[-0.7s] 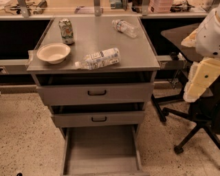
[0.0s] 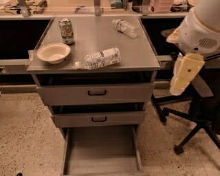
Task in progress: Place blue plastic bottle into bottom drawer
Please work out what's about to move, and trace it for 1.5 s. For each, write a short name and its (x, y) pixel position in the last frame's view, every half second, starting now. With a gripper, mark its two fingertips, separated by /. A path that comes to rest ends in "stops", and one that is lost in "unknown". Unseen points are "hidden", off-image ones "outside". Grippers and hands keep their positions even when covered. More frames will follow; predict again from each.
robot gripper: (175, 93)/(171, 68) (153, 82)/(146, 58) (137, 75)/(126, 53) (127, 72)/(115, 52)

